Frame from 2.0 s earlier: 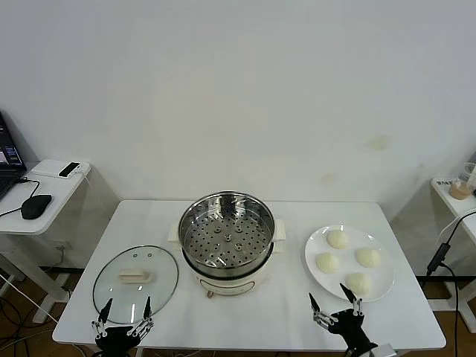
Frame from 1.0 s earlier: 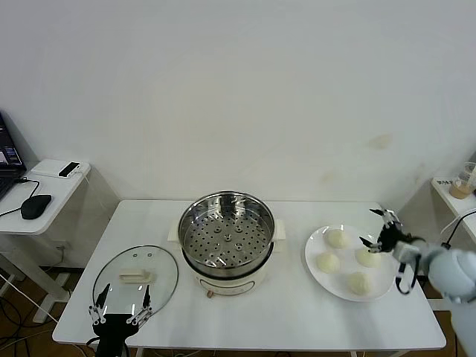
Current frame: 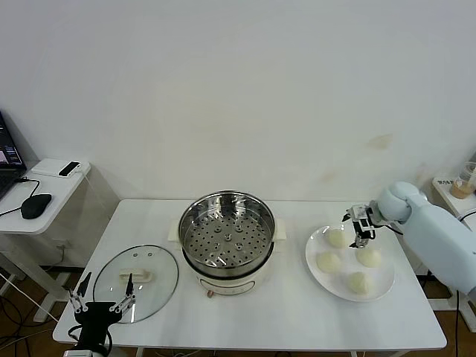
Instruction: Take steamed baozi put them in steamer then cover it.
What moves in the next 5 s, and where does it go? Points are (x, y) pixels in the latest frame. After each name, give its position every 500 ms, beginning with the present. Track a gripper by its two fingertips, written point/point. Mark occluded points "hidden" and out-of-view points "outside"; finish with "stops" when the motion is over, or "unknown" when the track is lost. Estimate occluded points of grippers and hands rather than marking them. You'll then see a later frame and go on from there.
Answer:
white baozi: (338, 239) (338, 239) (338, 239) (338, 237) (340, 215) (296, 185) (250, 197) (227, 211) (226, 214) stops
robot's left gripper: (90, 274)/(129, 275) (86, 274)/(125, 275) (86, 275)/(125, 276) (86, 275)/(126, 276) (91, 274)/(130, 276) (94, 275)/(131, 278) (84, 278)/(122, 281) (81, 278)/(119, 280) (78, 275)/(116, 277) (76, 270)/(115, 272) (80, 262)/(117, 266)
robot's right gripper: (345, 224)/(350, 247) (342, 227)/(347, 250) (341, 231)/(344, 248) (342, 232)/(345, 243) (337, 200)/(340, 213) (286, 172)/(292, 185) (233, 195)/(242, 206) (220, 207)/(233, 215) (217, 205)/(237, 216) (232, 181)/(252, 200) (300, 185)/(312, 212)

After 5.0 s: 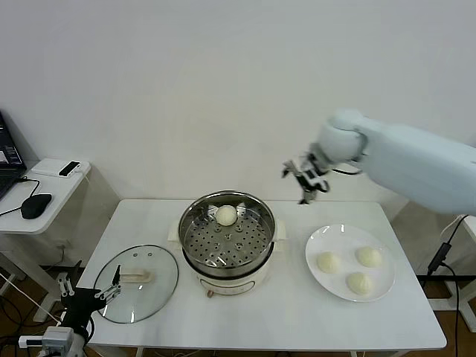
white baozi: (328, 262) (328, 262) (328, 262) (328, 262) (327, 262) (329, 258) (324, 226) (275, 203) (226, 219) (205, 231) (205, 232)
robot's left gripper: (80, 262)/(117, 266) (86, 261)/(122, 266) (81, 261)/(118, 266) (78, 261)/(114, 266) (77, 262)/(114, 267) (77, 262)/(114, 266) (79, 260)/(116, 264) (78, 259)/(115, 264) (73, 257)/(111, 261) stops
robot's right gripper: (300, 185)/(312, 212) (339, 234)/(348, 262) (344, 252)/(352, 279) (332, 250)/(338, 276) (328, 253)/(332, 273) (331, 252)/(334, 268) (325, 214)/(328, 231) (269, 189)/(271, 208) (222, 212)/(223, 232) (208, 221)/(208, 239) (208, 215)/(207, 241)

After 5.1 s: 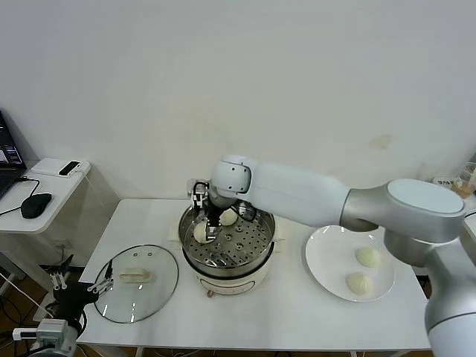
white baozi: (359, 283) (359, 283) (359, 283) (359, 283) (359, 283) (359, 282) (360, 280) (361, 277) (358, 265) (331, 230) (270, 208)
robot's left gripper: (71, 256)/(109, 260) (71, 256)/(109, 261) (69, 260)/(107, 265) (68, 263)/(106, 268) (61, 265)/(100, 271) (60, 266)/(99, 271) (60, 267)/(99, 271) (61, 266)/(100, 271) (60, 265)/(100, 269) (59, 263)/(98, 268) (55, 262)/(95, 266)
robot's right gripper: (208, 212)/(208, 238) (250, 193)/(255, 220) (330, 214)/(339, 243) (372, 256)/(382, 286) (369, 270)/(377, 299) (360, 269)/(367, 296) (360, 270)/(364, 291) (362, 269)/(366, 287) (362, 260)/(365, 277) (333, 213)/(336, 230) (268, 191)/(274, 209)

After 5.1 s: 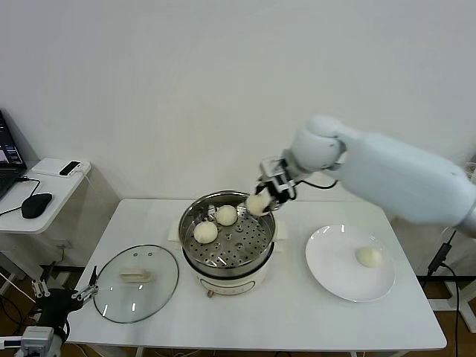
white baozi: (258, 204) (225, 234) (224, 248) (223, 253) stops
white baozi: (368, 257) (368, 257) (368, 257) (368, 257) (368, 257) (368, 257) (368, 257) (368, 257) (368, 256) (368, 255) (363, 237)
robot's left gripper: (54, 263)/(94, 267) (48, 263)/(89, 266) (46, 263)/(88, 266) (47, 260)/(88, 263) (53, 256)/(93, 260) (57, 252)/(96, 257) (56, 253)/(96, 258) (55, 254)/(94, 259) (54, 255)/(94, 259) (52, 256)/(92, 260) (50, 253)/(91, 257)
robot's right gripper: (255, 196)/(262, 213) (222, 228)/(233, 242) (217, 242)/(231, 254) (221, 226)/(244, 247) (272, 191)/(284, 219) (342, 213)/(349, 240) (376, 236)/(381, 263) (377, 244)/(381, 270) (372, 244)/(375, 268) (370, 249)/(372, 267) (370, 235)/(372, 252)

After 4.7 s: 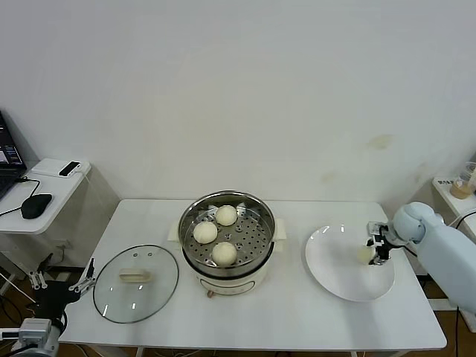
white baozi: (367, 254) (360, 225) (302, 196) (249, 212) (246, 228) (248, 230) stops
robot's left gripper: (51, 255)/(91, 259) (52, 252)/(92, 256) (52, 251)/(93, 255) (46, 252)/(88, 256) (45, 252)/(86, 255) (44, 252)/(85, 256) (47, 249)/(88, 252) (51, 252)/(91, 254) (52, 251)/(90, 259) (78, 263)/(94, 281) (111, 264)/(116, 282)
robot's right gripper: (370, 248)/(371, 264) (362, 218)/(364, 236) (302, 183)/(303, 202) (251, 203)/(253, 222) (250, 219)/(251, 238) (250, 216)/(250, 241) (251, 194)/(249, 223) (258, 166)/(241, 192) (340, 185)/(310, 197) (401, 236)/(366, 238) (417, 260)/(381, 259)

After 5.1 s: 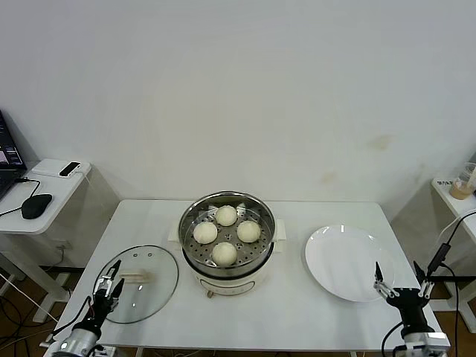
glass lid with cream handle: (136, 284) (136, 284) (135, 284) (134, 283) (124, 278) (92, 259) (98, 236) (147, 224) (188, 223) (218, 225) (227, 228)
robot's left gripper: (116, 263)/(120, 281) (129, 258)/(132, 276) (130, 251)/(134, 269) (132, 253)/(135, 264) (129, 255)/(129, 256) (97, 238)/(98, 239) (80, 208)/(81, 210) (141, 193)/(142, 195) (186, 187)/(186, 189) (215, 193)/(215, 195) (224, 197)/(224, 199)
robot's right gripper: (418, 263)/(382, 262) (417, 272)/(381, 270) (414, 275)/(378, 273) (413, 275)/(377, 274) (414, 272)/(377, 271) (412, 268)/(375, 269) (405, 269)/(369, 271) (387, 271)/(353, 275) (368, 270)/(335, 277) (363, 273)/(331, 280) (361, 273)/(329, 281)

